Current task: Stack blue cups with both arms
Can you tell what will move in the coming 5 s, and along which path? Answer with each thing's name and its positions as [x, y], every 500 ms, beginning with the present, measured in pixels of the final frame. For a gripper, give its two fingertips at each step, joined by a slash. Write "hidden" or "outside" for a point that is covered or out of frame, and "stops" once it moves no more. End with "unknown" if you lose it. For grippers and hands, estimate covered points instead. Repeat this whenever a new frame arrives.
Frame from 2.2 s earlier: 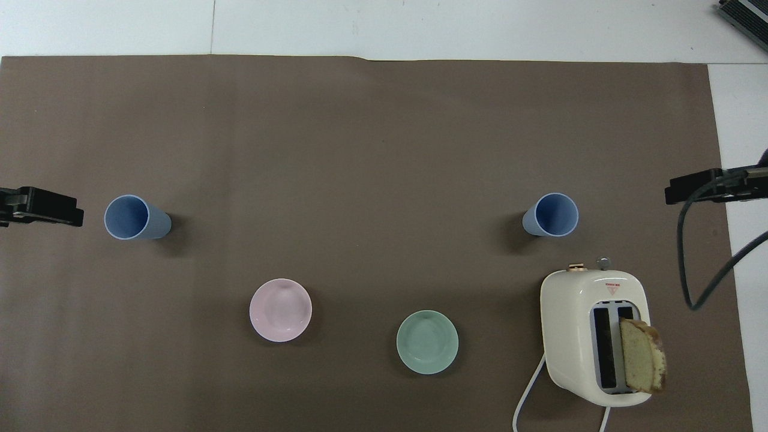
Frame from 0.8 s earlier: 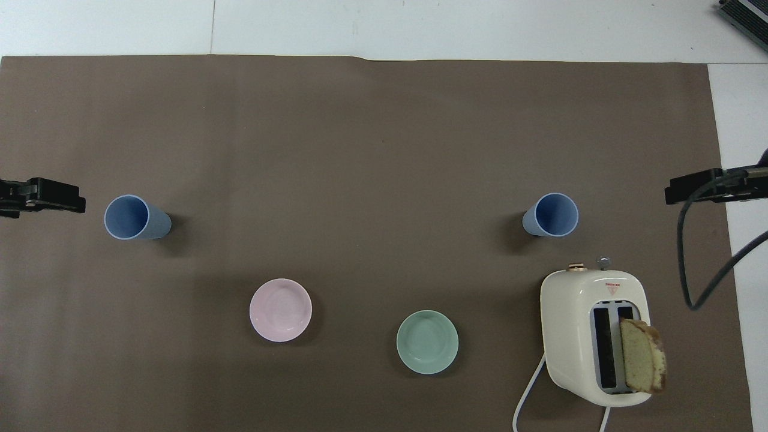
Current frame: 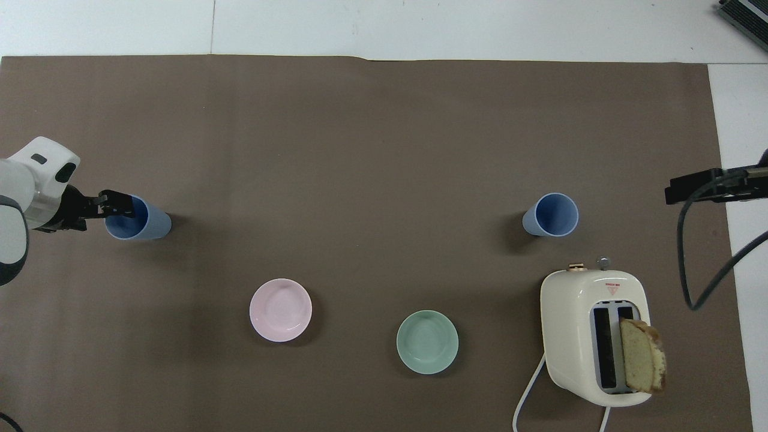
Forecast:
blue cup: [137, 218] [137, 218] [129, 203] [165, 164] [277, 175] [348, 187] [366, 193] [373, 198] stops
robot's left gripper: [129, 211]/[83, 223] [130, 213]/[100, 222] [108, 208]/[106, 209] [134, 169]/[132, 170] [264, 180]/[261, 181] [333, 192]/[331, 193] [350, 197]/[348, 198] [355, 198]/[350, 200] [358, 181]/[319, 193] [299, 160]/[252, 175] [198, 168]/[145, 173]
robot's right gripper: [741, 192]/[672, 196] [741, 192]/[672, 196] [741, 192]/[672, 196] [741, 192]/[672, 196] [741, 192]/[672, 196] [741, 192]/[672, 196] [741, 192]/[672, 196] [741, 192]/[672, 196] [738, 193]/[669, 196] [704, 202]/[641, 206] [638, 200]/[588, 203]

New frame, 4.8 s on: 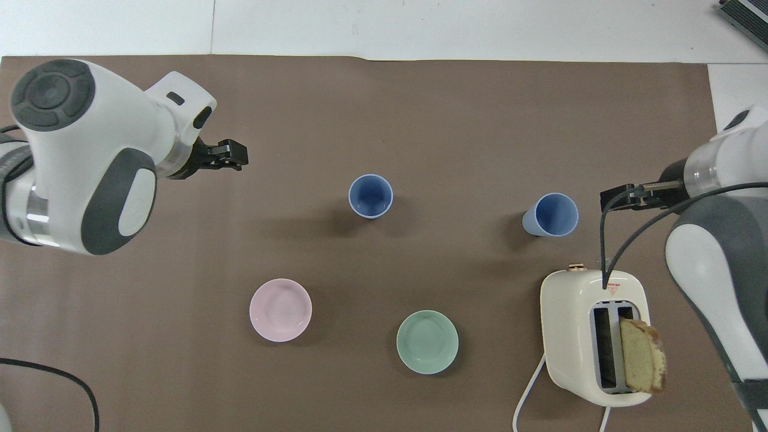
blue cup: [551, 216] [551, 216] [551, 216] [551, 216] [549, 217] [516, 200] [452, 182] [382, 176] [367, 175] [371, 191] [374, 191]
robot's left gripper: [240, 162]/[190, 171] [148, 182]/[92, 182] [106, 197]/[42, 193] [67, 204]/outside [65, 219]/outside stops
robot's right gripper: [662, 202]/[607, 205] [619, 206]/[572, 209] [608, 217]/[563, 220] [593, 215]/[550, 219] [574, 218]/[560, 219] [535, 206]/[533, 206] [468, 192]/[465, 191] [404, 185]/[402, 184] [387, 186]/[385, 185] [390, 203]/[388, 202] [395, 203]/[393, 202]

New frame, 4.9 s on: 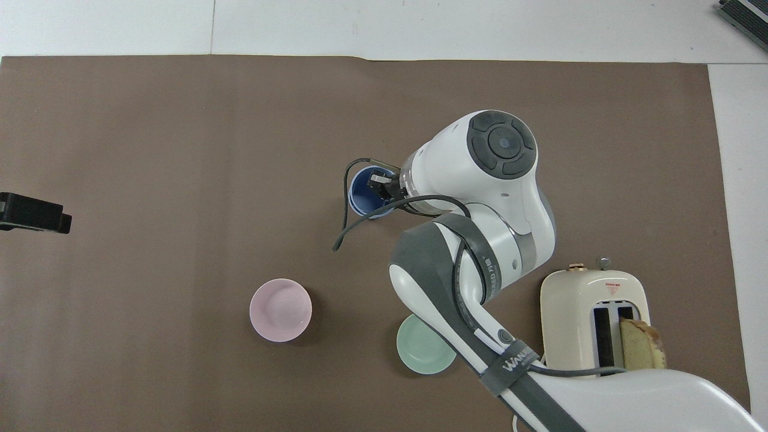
robot's right gripper: [393, 203]/[392, 203] [397, 206]/[395, 205] [400, 209]/[398, 209] [410, 212]/[388, 203] [422, 210]/[379, 193] [467, 186]/[419, 167] [559, 183]/[503, 167] [611, 189]/[548, 186] [685, 182]/[617, 184] [699, 193]/[632, 192] [704, 195]/[636, 194]

